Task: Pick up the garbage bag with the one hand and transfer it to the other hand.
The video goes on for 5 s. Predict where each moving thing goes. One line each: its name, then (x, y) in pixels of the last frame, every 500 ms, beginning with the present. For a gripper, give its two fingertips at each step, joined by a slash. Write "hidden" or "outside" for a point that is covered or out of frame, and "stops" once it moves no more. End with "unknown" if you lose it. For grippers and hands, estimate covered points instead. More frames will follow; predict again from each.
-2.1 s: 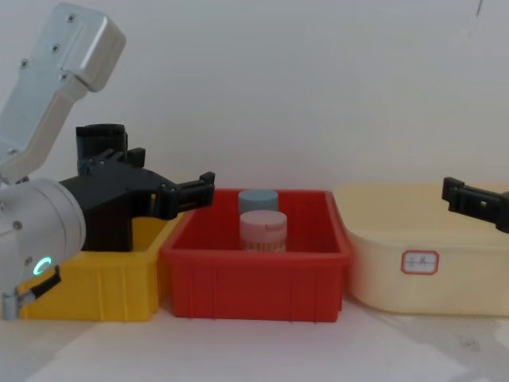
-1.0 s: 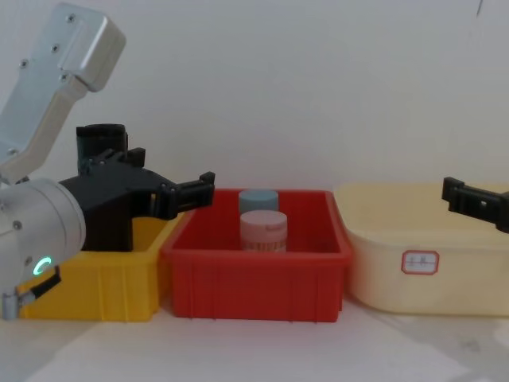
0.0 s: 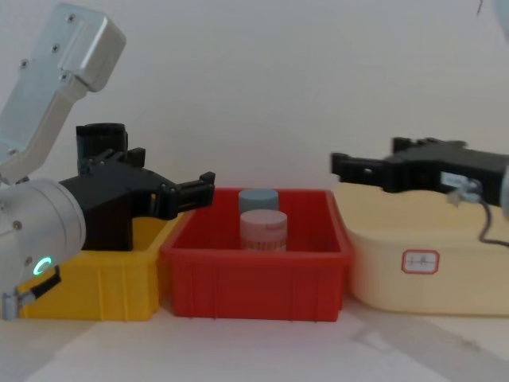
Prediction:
pink-lidded toothpick jar: (263, 253) (263, 253) (263, 253) (263, 253) (263, 253) (263, 253) (263, 253) (263, 253) (260, 251) (267, 224) (285, 163)
robot's right gripper: (336, 159)/(394, 142) (262, 160)/(316, 141) (232, 180)/(285, 161) (229, 200)/(280, 178) (249, 218)/(297, 194) (248, 229)/(295, 208) (233, 227)/(280, 208) (230, 236)/(273, 218) (236, 236)/(266, 223) (239, 214)/(270, 202) (268, 136)/(303, 128)

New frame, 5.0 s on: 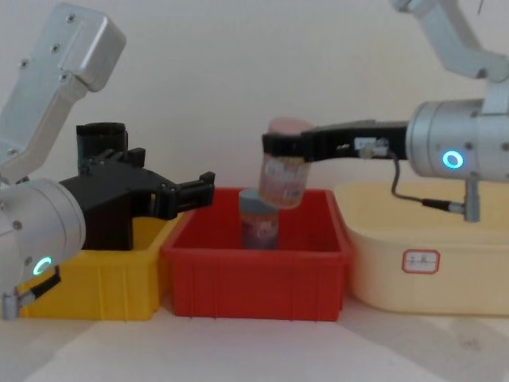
pink-lidded toothpick jar: (285, 163) (350, 112) (412, 143) (475, 174) (468, 216) (450, 244) stops
robot's left gripper: (147, 152)/(213, 179) (147, 152)/(213, 179) (147, 152)/(213, 179) (147, 152)/(213, 179) (147, 152)/(213, 179) (146, 151)/(212, 178) (104, 132)/(177, 155) (34, 143)/(113, 154) (19, 160)/(93, 167) (56, 166)/(123, 172) (76, 164)/(141, 173)
robot's right gripper: (268, 136)/(303, 128) (326, 90)/(366, 83) (398, 97)/(442, 89) (447, 150)/(492, 141) (441, 181)/(494, 172) (431, 186)/(496, 176) stops

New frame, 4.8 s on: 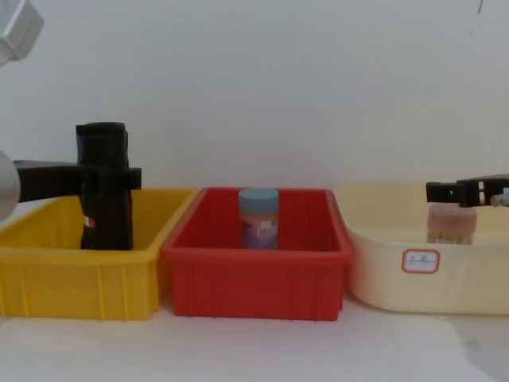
black garbage bag roll: (103, 204) (103, 204) (103, 204) (104, 204) (113, 194) (127, 178) (142, 162) (151, 114) (177, 88) (225, 82) (272, 80)
robot's left gripper: (74, 166)/(139, 174) (70, 155)/(135, 168) (84, 150)/(147, 164) (91, 150)/(151, 164) (104, 153)/(141, 161) (109, 152)/(141, 159) (142, 111)/(173, 117) (149, 56)/(180, 63) (182, 39)/(211, 46) (231, 32)/(258, 37) (279, 31)/(303, 34)
robot's right gripper: (429, 187)/(494, 177) (429, 187)/(494, 178) (429, 187)/(494, 177) (429, 187)/(494, 177) (429, 187)/(494, 178) (429, 187)/(494, 177) (429, 187)/(494, 178) (429, 187)/(494, 177) (429, 187)/(494, 177) (413, 167)/(476, 157) (383, 126)/(443, 118)

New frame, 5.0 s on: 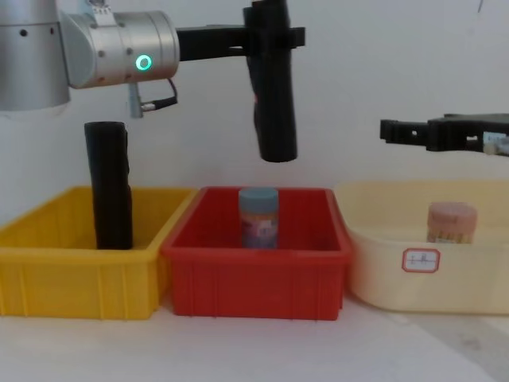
black garbage bag roll: (272, 80) (319, 85) (339, 90) (345, 92) (347, 92) (347, 92) (347, 92) (342, 92) (340, 92) (339, 92) (363, 94)
robot's left gripper: (279, 31)/(303, 34) (331, 35)/(352, 38) (354, 39)/(374, 42) (361, 40)/(381, 43) (363, 40)/(383, 44) (363, 41)/(383, 44) (364, 40)/(384, 44) (364, 41)/(384, 44) (364, 41)/(384, 44) (363, 40)/(386, 44) (355, 39)/(393, 46)
robot's right gripper: (383, 126)/(443, 118) (366, 124)/(424, 115) (358, 143)/(417, 131) (342, 134)/(401, 120) (325, 128)/(382, 113) (309, 128)/(365, 112) (296, 128)/(351, 111) (299, 126)/(337, 114) (304, 124)/(330, 116) stops

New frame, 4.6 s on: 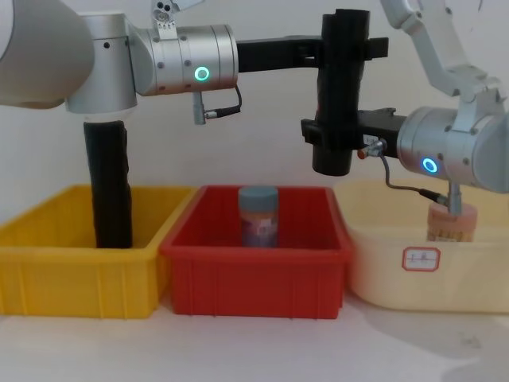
black garbage bag roll: (339, 92) (369, 95) (399, 97) (433, 100) (481, 101) (506, 117) (507, 199) stops
robot's left gripper: (361, 40)/(388, 44) (355, 39)/(393, 46) (355, 39)/(393, 46) (355, 39)/(393, 46) (355, 39)/(393, 46) (355, 39)/(393, 46) (355, 39)/(393, 46) (355, 39)/(393, 46) (355, 38)/(393, 45) (353, 1)/(392, 13) outside
robot's right gripper: (304, 124)/(329, 116) (307, 123)/(333, 115) (346, 123)/(373, 116) (402, 130)/(429, 124) (453, 128)/(483, 122) (479, 123)/outside (474, 124)/outside (474, 124)/outside (474, 123)/outside (492, 86)/outside outside

